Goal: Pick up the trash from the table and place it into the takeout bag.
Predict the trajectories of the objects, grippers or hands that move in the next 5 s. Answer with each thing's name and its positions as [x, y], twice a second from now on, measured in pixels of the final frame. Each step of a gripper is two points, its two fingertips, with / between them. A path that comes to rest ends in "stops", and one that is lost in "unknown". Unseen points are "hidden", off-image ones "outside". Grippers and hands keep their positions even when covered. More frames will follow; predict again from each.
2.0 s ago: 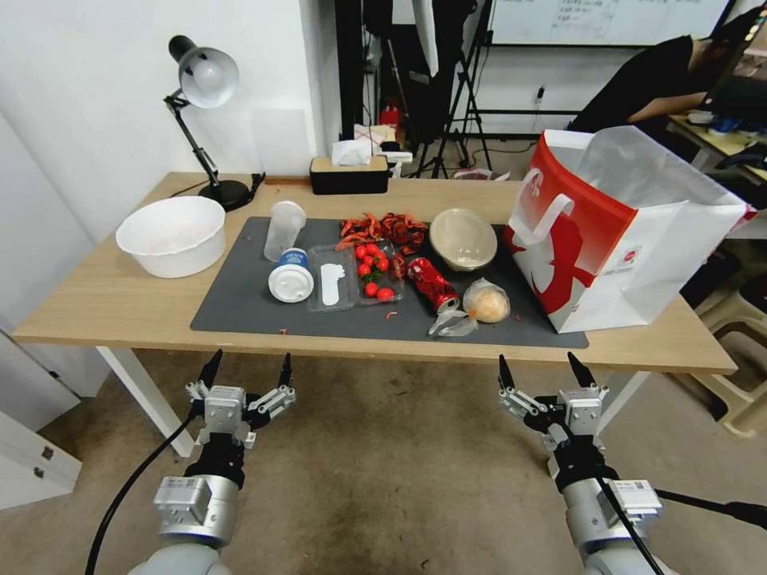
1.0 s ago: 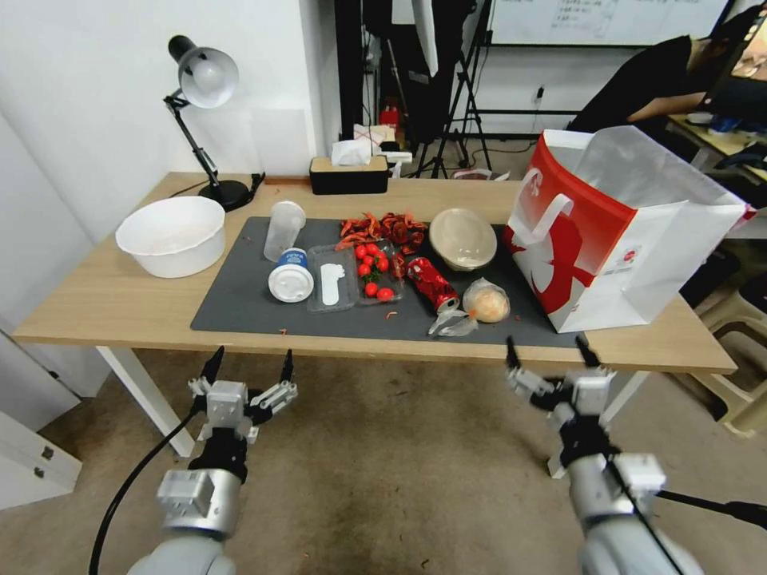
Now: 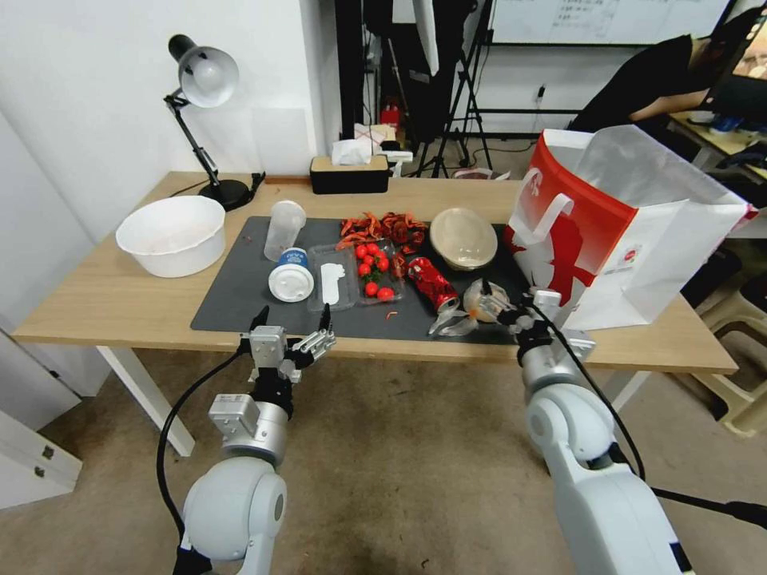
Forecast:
bun in plastic bag: [476, 307] [475, 303] [475, 299] [477, 266] [614, 114] [629, 129] [623, 156] hidden hidden hidden hidden
robot's right gripper: [535, 287]/[485, 279] [513, 302]/[468, 296] [501, 302]/[482, 300] [491, 251]/[486, 250] [639, 102]/[634, 100] [662, 136]/[645, 129] [682, 162]/[626, 147] [673, 127]/[614, 106] [597, 191]/[525, 199] [578, 293]/[509, 301] [572, 331]/[509, 329]

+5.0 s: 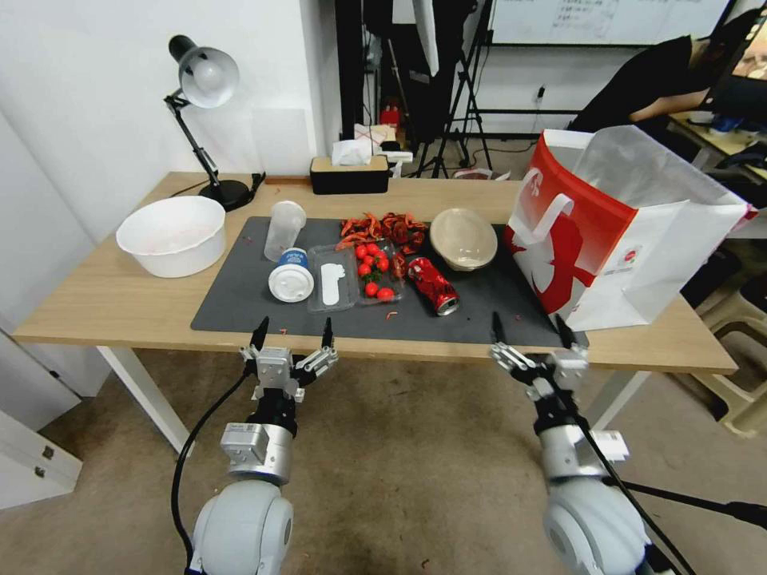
crushed red can: [433, 285] [433, 285] [448, 274] [527, 216] [605, 158] [652, 123] hidden hidden hidden hidden hidden
robot's right gripper: [572, 331]/[509, 329] [496, 299]/[447, 298] [463, 298]/[427, 296] [455, 286]/[432, 285] [602, 151]/[572, 143] [679, 166]/[635, 150] [645, 137]/[596, 113] [553, 261]/[490, 272] [548, 334]/[488, 337] [536, 316]/[486, 306] [508, 287]/[474, 263]

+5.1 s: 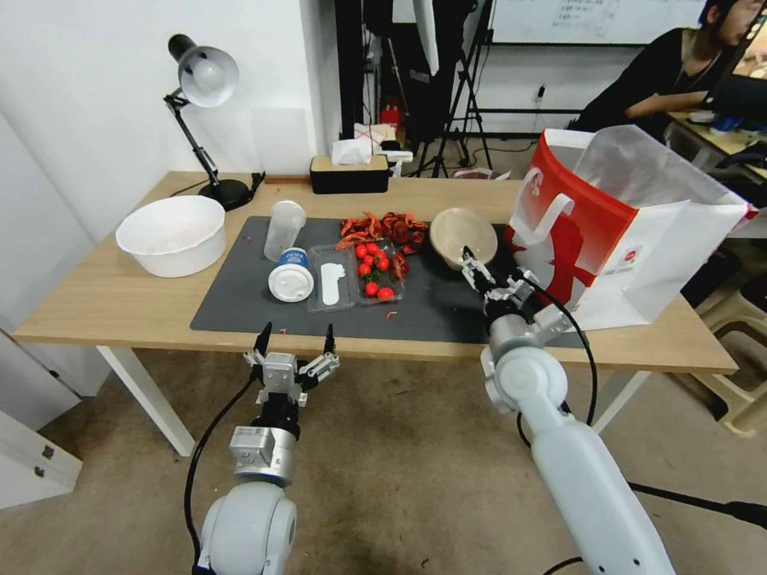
beige bowl: [463, 238] [463, 238] [465, 226] [487, 201] [582, 123] [634, 136] hidden hidden hidden hidden hidden
robot's left gripper: [275, 324]/[333, 325] [271, 326]/[329, 327] [272, 328]/[330, 329] [273, 327]/[331, 329] [273, 327]/[332, 329] [274, 327]/[333, 330] [274, 328]/[333, 330] [275, 324]/[333, 327] [274, 325]/[332, 327] [274, 323]/[332, 326] [277, 299]/[333, 301]
robot's right gripper: [504, 281]/[473, 255] [477, 272]/[458, 254] [475, 266]/[473, 263] [484, 233]/[484, 233] [576, 135]/[576, 135] [658, 150]/[648, 146] [679, 155]/[636, 133] [552, 249]/[488, 267] [583, 313]/[519, 315] [568, 337]/[509, 331] [565, 330]/[506, 326]

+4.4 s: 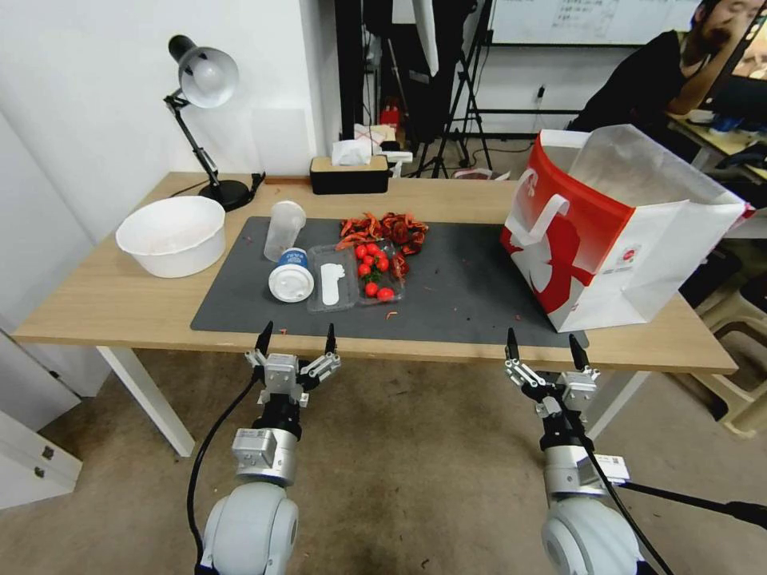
blue paper cup with white lid: [291, 276] [291, 276] [291, 276] [291, 274] [290, 272] [294, 261] [332, 230] [409, 187] [536, 129] [628, 135] hidden
robot's left gripper: [274, 324]/[332, 326] [277, 304]/[334, 307] [276, 286]/[329, 290] [277, 277]/[327, 282] [274, 267]/[322, 273] [279, 267]/[311, 273] [303, 233]/[336, 244] [412, 183]/[440, 205] [542, 116]/[572, 146] [621, 126]/[650, 160] [609, 124]/[649, 173]

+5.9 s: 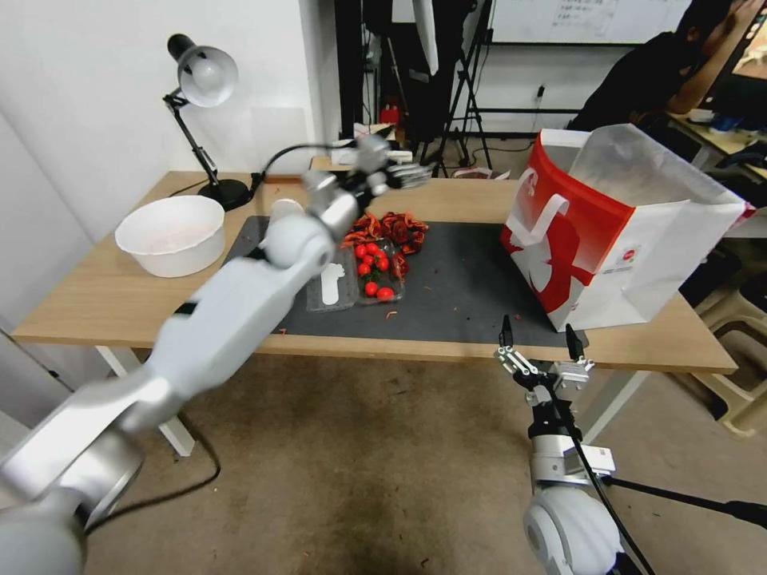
clear plastic cup: [283, 229] [283, 229] [283, 229] [283, 229] [283, 229] [283, 229] [283, 229] [284, 228] [285, 224] [310, 187] [431, 117]
robot's left gripper: [409, 122]/[454, 146] [307, 188]/[354, 201] [243, 256]/[296, 260] [226, 307]/[282, 307] [235, 295]/[288, 297] [244, 258]/[292, 264] [258, 225]/[300, 231] [263, 231]/[303, 239] [271, 235]/[294, 240] [302, 193]/[323, 200] [435, 131]/[456, 144]
robot's right gripper: [567, 326]/[507, 318] [559, 326]/[500, 319] [559, 328]/[500, 320] [560, 332]/[501, 324] [553, 332]/[495, 325] [546, 332]/[488, 325] [546, 330]/[488, 323] [551, 331]/[494, 324] [552, 332]/[494, 324] [552, 332]/[494, 325] [558, 333]/[499, 325]

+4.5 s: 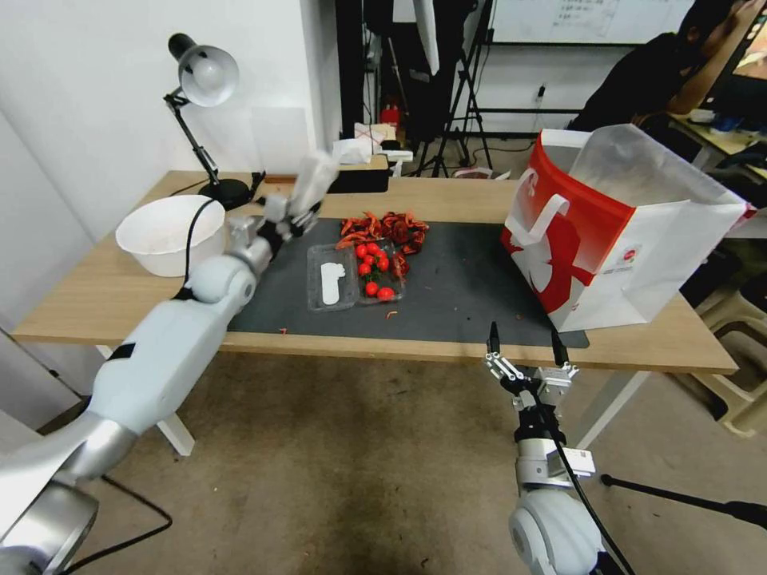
clear plastic cup: [310, 187] [431, 117] [599, 86] [620, 135] [641, 184] hidden hidden hidden hidden hidden hidden
robot's left gripper: [302, 193]/[323, 200] [435, 131]/[456, 144] [577, 102]/[601, 122] [616, 139]/[640, 162] [598, 121]/[643, 161] [483, 102]/[528, 129] [363, 155]/[405, 170] [314, 204]/[356, 215] [271, 235]/[320, 243] [249, 282]/[300, 286] [239, 290]/[292, 292]

